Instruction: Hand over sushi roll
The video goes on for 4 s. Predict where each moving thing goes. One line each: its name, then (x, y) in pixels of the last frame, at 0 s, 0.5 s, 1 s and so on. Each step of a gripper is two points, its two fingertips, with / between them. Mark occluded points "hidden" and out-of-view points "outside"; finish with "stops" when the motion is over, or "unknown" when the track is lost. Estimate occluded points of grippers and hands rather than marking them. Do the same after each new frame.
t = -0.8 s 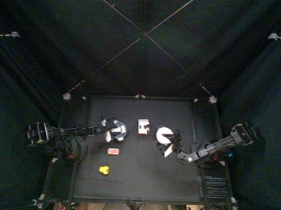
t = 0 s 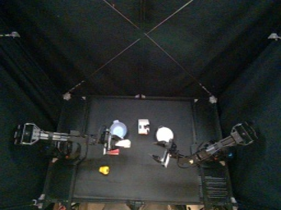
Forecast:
white sushi piece: (123, 143) (130, 150) (134, 152) (137, 153) stops
left gripper: (123, 139)/(122, 147) (129, 146)/(127, 153) (133, 148)/(131, 155) (136, 149)/(135, 157) (136, 149)/(135, 157) (136, 149)/(135, 157) (136, 149)/(135, 157) (136, 148)/(135, 157) (137, 146)/(134, 159)
right gripper: (152, 143)/(148, 154) (143, 147)/(140, 160) (141, 147)/(138, 159) (139, 147)/(136, 159) stops

